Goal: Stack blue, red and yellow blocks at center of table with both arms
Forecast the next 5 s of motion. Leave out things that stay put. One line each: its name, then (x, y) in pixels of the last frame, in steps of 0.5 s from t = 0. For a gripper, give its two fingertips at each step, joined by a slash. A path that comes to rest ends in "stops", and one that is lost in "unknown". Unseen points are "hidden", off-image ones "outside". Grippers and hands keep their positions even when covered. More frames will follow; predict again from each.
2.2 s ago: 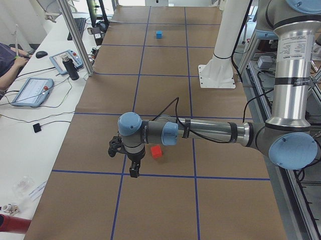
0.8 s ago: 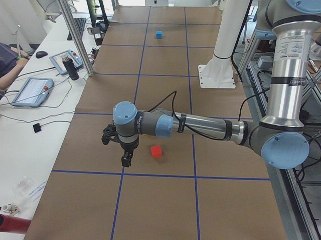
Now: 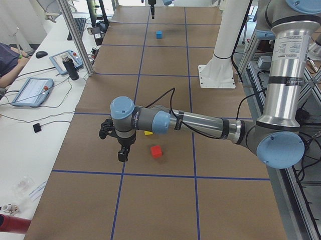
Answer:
blue block: (159, 34) (159, 34) (159, 34) (158, 35) (157, 35) (156, 35) (148, 41) (149, 53) (152, 66) (154, 71) (154, 72)
robot's right gripper: (154, 20)/(154, 16) (156, 27)/(156, 24) (158, 34)/(158, 30) (160, 37)/(159, 32) (159, 37)/(159, 34) (155, 38)/(155, 36) (146, 43)/(146, 40) (147, 60)/(146, 56) (151, 70)/(151, 66) (153, 75)/(154, 71) (153, 75)/(154, 72)

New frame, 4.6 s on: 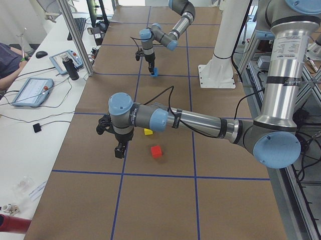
red block: (156, 151) (156, 151) (156, 151) (156, 151) (156, 151) (156, 151) (156, 151) (156, 151) (156, 151) (152, 144) (146, 133)
robot's left gripper: (122, 156)/(129, 141) (122, 156)/(129, 140) (120, 154)/(128, 138) (119, 145)/(125, 130) (135, 138)/(136, 124) (149, 151)/(147, 137) (151, 156)/(149, 143) (154, 158)/(152, 145) (156, 158)/(154, 146) (157, 157)/(155, 149) (154, 151)/(153, 143)
robot's right gripper: (153, 75)/(154, 71) (154, 76)/(154, 72) (152, 75)/(153, 69) (145, 64)/(147, 59) (138, 45)/(140, 40) (140, 38)/(140, 33) stops

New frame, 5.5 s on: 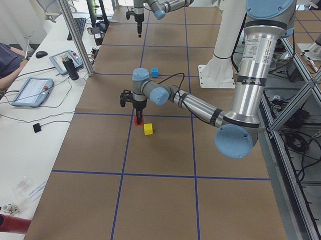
red block: (139, 121) (136, 99) (141, 88) (147, 77) (152, 67) stops
robot's left gripper: (139, 125)/(139, 119) (139, 94)/(139, 89) (149, 80)/(149, 75) (150, 72)/(151, 67) (152, 70)/(153, 66) (152, 70)/(153, 66) (152, 71)/(153, 67) (153, 71)/(153, 66) (153, 70)/(154, 66) (155, 71)/(155, 65) (154, 69)/(154, 62)
robot's right gripper: (140, 38)/(141, 34) (141, 39)/(141, 34) (140, 38)/(141, 33) (139, 33)/(140, 28) stops

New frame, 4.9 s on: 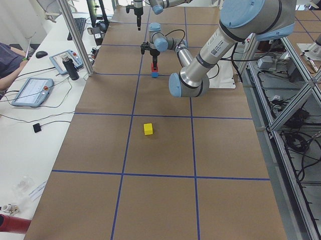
robot's left gripper: (155, 71)/(155, 63) (148, 65)/(149, 58) (142, 85)/(144, 77) (142, 115)/(145, 105) (145, 129)/(147, 119) (145, 131)/(146, 121) (144, 134)/(145, 124) (143, 136)/(144, 125) (145, 135)/(146, 124) (147, 134)/(148, 124) (148, 133)/(148, 125)

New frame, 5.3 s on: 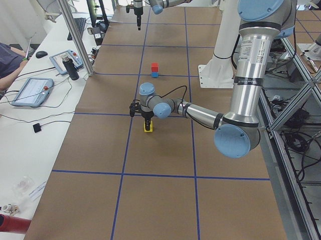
yellow block: (148, 127) (143, 98) (146, 74) (150, 60) (151, 60) (152, 61) (153, 61) stops
robot's left gripper: (147, 129)/(148, 122) (143, 106)/(143, 100) (141, 75)/(142, 70) (152, 61)/(152, 57) (151, 62)/(151, 58) (151, 64)/(152, 60) (153, 65)/(153, 61) stops

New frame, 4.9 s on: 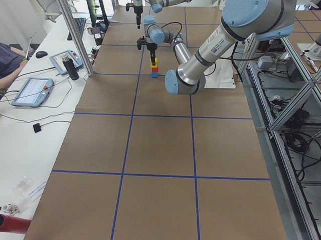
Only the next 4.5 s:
robot's left gripper: (154, 66)/(154, 61) (154, 65)/(154, 58) (149, 58)/(150, 50) (131, 85)/(136, 76) (118, 133)/(125, 120) (119, 168)/(128, 152) (119, 170)/(127, 154) stops
robot's right gripper: (139, 30)/(140, 25) (139, 29)/(140, 24) (139, 28)/(139, 23) (139, 26)/(139, 21) (141, 21)/(142, 16) (143, 9)/(144, 4) (148, 3)/outside (151, 2)/outside (155, 3)/outside (156, 3)/outside

